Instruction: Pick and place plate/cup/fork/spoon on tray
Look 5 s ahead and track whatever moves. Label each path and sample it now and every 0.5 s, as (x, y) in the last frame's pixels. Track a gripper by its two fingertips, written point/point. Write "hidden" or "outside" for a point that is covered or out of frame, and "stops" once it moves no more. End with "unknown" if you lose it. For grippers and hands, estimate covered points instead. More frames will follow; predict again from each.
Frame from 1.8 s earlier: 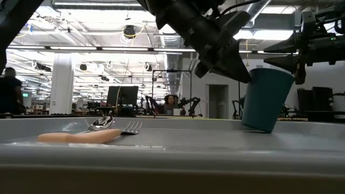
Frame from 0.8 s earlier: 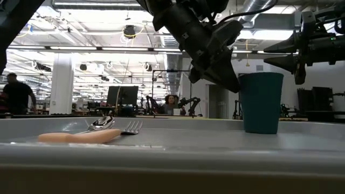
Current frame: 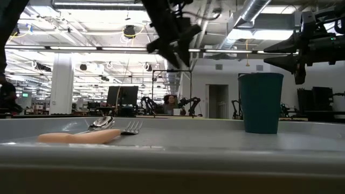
lime green plate: (201, 121) (201, 121) (201, 121) (201, 121) (201, 121) (201, 121) (201, 121) (201, 121) (200, 119) (199, 117) (198, 113)
robot's left gripper: (180, 68)/(189, 67) (171, 81)/(181, 79) (171, 99)/(180, 95) (168, 100)/(177, 95) (166, 107)/(175, 102) (167, 116)/(176, 111) (168, 122)/(178, 117) (169, 124)/(176, 121) (169, 123)/(170, 123) (169, 123)/(169, 123) (170, 106)/(170, 106)

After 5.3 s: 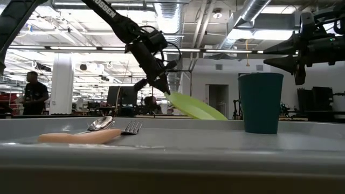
lime green plate: (197, 108) (198, 97) (198, 69) (196, 44) (186, 25) (192, 2) (203, 0) (224, 7) hidden hidden (280, 0)
robot's left gripper: (170, 95)/(170, 95) (172, 83)/(172, 83) (172, 60)/(172, 60) (167, 33)/(167, 33) (152, 15)/(152, 15) outside outside outside outside outside outside
robot's right gripper: (264, 52)/(264, 62) (264, 53)/(265, 62) (261, 59)/(264, 72) (261, 59)/(264, 72) (261, 59)/(264, 72) (261, 59)/(264, 72) (261, 59)/(264, 72) (259, 63)/(263, 76) stops

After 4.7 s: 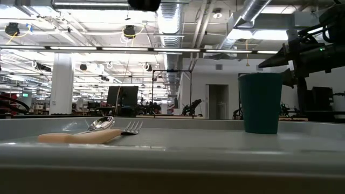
lime green plate: hidden (280, 0) (229, 0) (245, 13) (261, 25) (280, 35) (288, 50) (293, 57) (297, 72) (292, 87) (287, 101)
robot's left gripper: outside outside (157, 30)/(158, 30) (160, 41)/(160, 41) (170, 45)/(170, 45) (180, 66)/(180, 66) (180, 76)/(180, 76) (179, 82)/(179, 82) (191, 92)/(191, 92) (186, 99)/(186, 99) (183, 102)/(183, 102)

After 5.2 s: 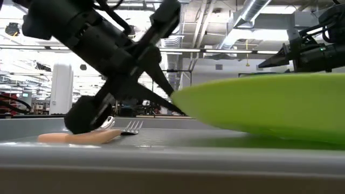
lime green plate: (286, 107) (294, 107) (287, 121) (280, 130) (276, 134) stops
robot's left gripper: (184, 108)/(184, 108) (194, 111)/(194, 111) (195, 115)/(196, 113) (190, 121)/(197, 113) (184, 128)/(204, 105) (180, 125)/(205, 97) (165, 109)/(190, 83) (158, 47)/(173, 25) outside outside (96, 20)/(97, 7)
robot's right gripper: (259, 66)/(263, 79) (259, 66)/(263, 79) (259, 66)/(263, 79) (259, 66)/(263, 79) (259, 66)/(263, 79) (259, 66)/(263, 79) (259, 66)/(263, 79) (259, 66)/(263, 79) (259, 66)/(263, 79) (259, 65)/(263, 78) (268, 29)/(260, 44)

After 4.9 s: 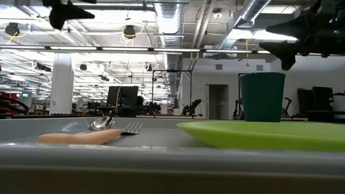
robot's left gripper: (96, 15)/(97, 3) (86, 35)/(85, 22) (87, 53)/(86, 43) (88, 52)/(85, 41) (93, 47)/(89, 39) (95, 53)/(91, 45) stops
robot's right gripper: (267, 30)/(260, 45) (270, 30)/(261, 44) (276, 40)/(263, 52) (276, 43)/(263, 54) (276, 43)/(263, 53) (276, 45)/(263, 54) (276, 49)/(263, 57) (299, 1)/(278, 17) (280, 38)/(267, 49) (280, 43)/(267, 53) (280, 43)/(268, 54)

